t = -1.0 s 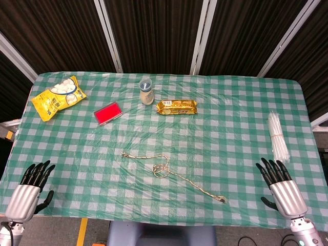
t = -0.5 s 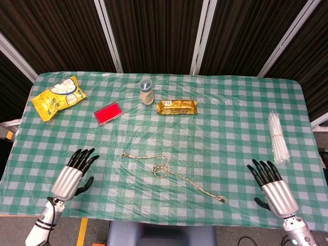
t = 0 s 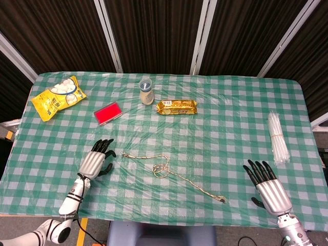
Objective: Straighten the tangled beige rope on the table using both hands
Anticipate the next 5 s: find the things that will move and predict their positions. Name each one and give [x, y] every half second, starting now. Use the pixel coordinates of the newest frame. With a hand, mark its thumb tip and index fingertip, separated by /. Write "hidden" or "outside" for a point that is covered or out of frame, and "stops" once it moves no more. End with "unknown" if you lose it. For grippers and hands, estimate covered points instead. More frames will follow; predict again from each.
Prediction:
beige rope: [170, 172] [170, 172] [170, 172] [170, 172] [169, 172] [169, 172] [167, 172] [167, 172] [166, 173] [164, 171] [159, 162]
left robot hand: [112, 164]/[115, 156] [122, 157]/[125, 151] [127, 157]/[129, 152] [126, 157]/[127, 154] [124, 158]/[125, 155] [119, 160]/[119, 157] [114, 160]/[115, 157] [114, 160]/[114, 157] [112, 159]/[112, 156] [102, 152]/[103, 149] [79, 138]/[79, 135]
right robot hand: [252, 198]/[243, 166] [253, 198]/[244, 166] [253, 198]/[245, 165] [255, 197]/[247, 164] [249, 198]/[241, 167] [224, 199]/[216, 181] [219, 199]/[215, 194] [220, 200]/[216, 194] [221, 199]/[219, 195] [228, 186]/[228, 183] [241, 169]/[242, 166]

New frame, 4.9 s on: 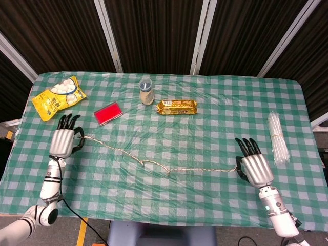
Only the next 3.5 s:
beige rope: [158, 163] [160, 154] [163, 156] [165, 157] [167, 156] stops
left robot hand: [83, 138]/[83, 135] [64, 136]/[64, 133] [73, 142]/[72, 140] [73, 146]/[73, 142] [74, 150]/[73, 128] [75, 150]/[73, 126] [69, 159]/[66, 133] [58, 174]/[56, 147]
right robot hand: [237, 171]/[238, 168] [257, 162]/[258, 159] [254, 164]/[254, 160] [254, 166]/[254, 162] [257, 168]/[257, 164] [260, 168]/[258, 148] [265, 174]/[262, 144] [271, 184]/[269, 153]

